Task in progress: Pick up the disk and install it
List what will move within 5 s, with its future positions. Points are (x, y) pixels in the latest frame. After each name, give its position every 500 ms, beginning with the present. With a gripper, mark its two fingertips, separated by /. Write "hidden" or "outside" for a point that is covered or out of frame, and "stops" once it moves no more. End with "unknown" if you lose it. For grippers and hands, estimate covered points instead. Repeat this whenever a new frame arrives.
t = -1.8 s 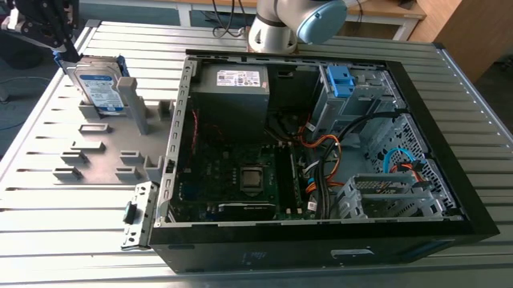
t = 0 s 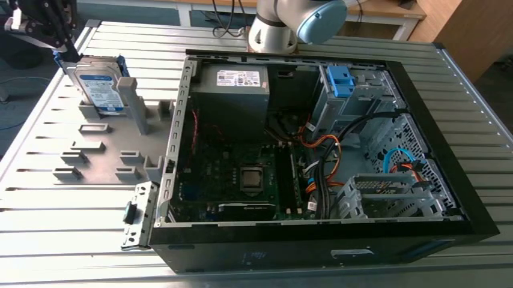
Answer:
gripper: (73, 61)/(73, 61) (73, 61)/(73, 61) (73, 61)/(73, 61) (73, 61)/(73, 61) (73, 61)/(73, 61) (73, 61)/(73, 61) (74, 60)/(73, 62) (76, 57)/(70, 65) (77, 53)/(67, 68) stops

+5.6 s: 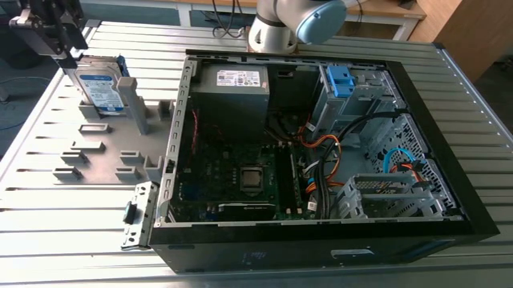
gripper: (82, 49)/(71, 67) (85, 45)/(75, 62) (83, 46)/(73, 63) (82, 49)/(73, 66) (84, 52)/(75, 69) (86, 56)/(78, 72) (88, 60)/(80, 76) (91, 63)/(82, 79) (93, 67)/(83, 83) stops

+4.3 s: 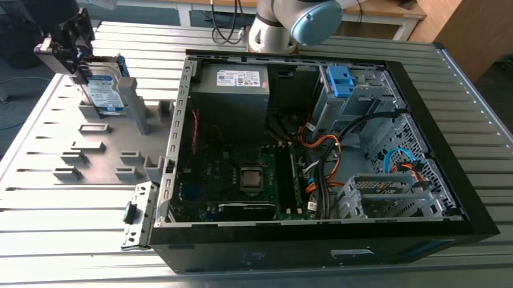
gripper: (93, 67)/(83, 83) (93, 67)/(83, 83) (92, 71)/(86, 81) (91, 71)/(86, 80) (91, 71)/(86, 80) (91, 71)/(86, 80) (90, 69)/(85, 78) (89, 67)/(84, 76) (88, 65)/(83, 74) stops

